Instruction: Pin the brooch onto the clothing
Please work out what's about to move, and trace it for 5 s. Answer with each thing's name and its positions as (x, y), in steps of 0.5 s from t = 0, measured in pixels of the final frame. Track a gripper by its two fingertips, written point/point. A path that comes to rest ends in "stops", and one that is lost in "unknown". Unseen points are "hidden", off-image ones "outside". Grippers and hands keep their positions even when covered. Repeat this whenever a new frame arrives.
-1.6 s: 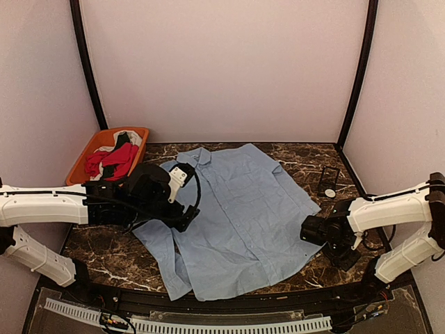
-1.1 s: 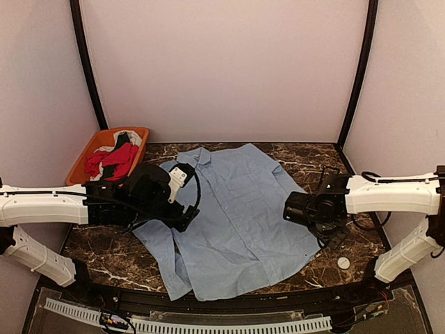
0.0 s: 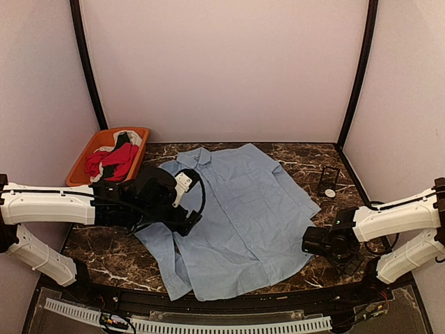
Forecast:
round brooch: hidden hidden (346, 260) (320, 251) (298, 243) (298, 243) (296, 242) (294, 242) stops
robot's left gripper: (176, 197)/(200, 217) (177, 198)/(201, 218) (177, 201)/(201, 221) (177, 201)/(201, 221) (183, 198)/(206, 219) (200, 190)/(219, 207) (204, 200)/(223, 216) (202, 199)/(222, 216) (199, 197)/(220, 213) (196, 199)/(218, 215) (193, 201)/(214, 217)
robot's right gripper: (344, 260)/(349, 264) (342, 262)/(346, 264) (345, 259)/(345, 259) (333, 254)/(333, 254) (294, 212)/(294, 212) (296, 205)/(307, 218) (299, 224)/(314, 244) (287, 227)/(300, 242) (290, 215)/(303, 229) (290, 231)/(302, 241) (288, 232)/(301, 242)

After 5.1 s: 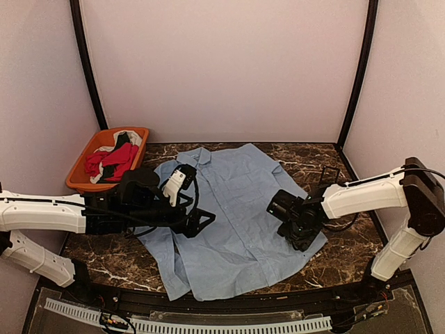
robot's right gripper: (287, 233)/(300, 242) (288, 233)/(298, 241) (287, 233)/(298, 242) (287, 236)/(297, 242) (292, 227)/(298, 231) (289, 226)/(303, 236) (286, 235)/(300, 243) (282, 230)/(296, 238) (284, 234)/(296, 240) (285, 234)/(296, 239) (283, 202)/(294, 209)

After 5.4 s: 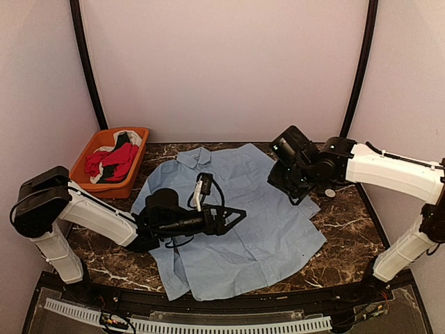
round brooch: hidden hidden hidden hidden hidden hidden hidden hidden hidden (269, 235) (263, 244)
robot's left gripper: (232, 212)/(245, 214) (248, 196)/(259, 197) (263, 189)/(273, 190) (275, 185)/(281, 187) (276, 184)/(281, 185) (276, 184)/(280, 184) (274, 188)/(277, 188) (272, 191)/(275, 191) (271, 196)/(273, 196) (267, 194)/(268, 194) (242, 193)/(247, 193)
robot's right gripper: (272, 179)/(283, 186) (270, 173)/(282, 180) (272, 171)/(284, 178) (275, 173)/(286, 180) (278, 176)/(290, 183) (276, 177)/(288, 184) (271, 181)/(283, 188) (269, 185)/(281, 193) (266, 190)/(279, 199) (265, 197)/(280, 207) (277, 202)/(294, 212)

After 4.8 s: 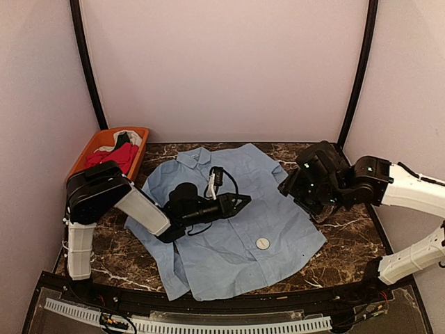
round brooch: (263, 244) (263, 244) (263, 244) (263, 244) (263, 244) (263, 242) (258, 219) (255, 207) stops
robot's left gripper: (247, 200)/(250, 199) (219, 201)/(233, 203) (191, 204)/(210, 209) (190, 208)/(209, 214) (191, 211)/(209, 216) (192, 212)/(211, 218) (206, 220)/(225, 225) (235, 216)/(248, 216) (249, 207)/(256, 205) stops
robot's right gripper: (280, 186)/(297, 199) (261, 224)/(272, 226) (253, 238)/(259, 237) (257, 241)/(263, 239) (263, 243)/(267, 242) (263, 242)/(263, 242) (259, 216)/(259, 216) (257, 205)/(257, 205) stops

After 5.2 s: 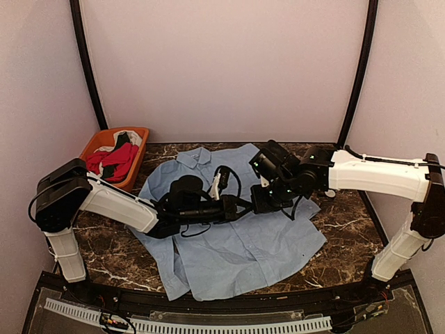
robot's left gripper: (250, 208)/(253, 207) (250, 210)/(253, 209) (252, 207)/(253, 207) (252, 208)/(253, 207) (248, 209)/(248, 208) (244, 201)/(245, 201) (243, 203)/(244, 203) stops
robot's right gripper: (257, 206)/(257, 206) (257, 206)/(257, 206) (257, 207)/(257, 207) (257, 207)/(257, 207) (257, 199)/(270, 199) (246, 204)/(255, 204) (250, 193)/(256, 193) (248, 201)/(252, 201) (247, 203)/(252, 202) stops

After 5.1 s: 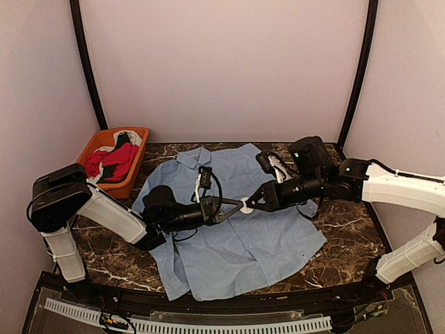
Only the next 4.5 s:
round brooch: (247, 205) (245, 204) (245, 205) (248, 205) (255, 199) (250, 196) (241, 193) (233, 189) (236, 172) (244, 175)
robot's left gripper: (242, 204)/(242, 204) (241, 204)/(241, 204) (240, 204)/(240, 203) (240, 204)/(240, 204) (229, 207)/(233, 204) (227, 191)/(236, 192) (204, 195)/(219, 197) (161, 189)/(188, 192) (162, 183)/(186, 185) (180, 174)/(194, 181)
robot's right gripper: (247, 204)/(252, 203) (246, 203)/(248, 203) (246, 203)/(249, 203) (249, 203)/(249, 203) (258, 200)/(258, 200) (258, 205)/(258, 205) (252, 192)/(253, 192) (235, 187)/(235, 187) (240, 168)/(240, 168) (248, 169)/(249, 169)

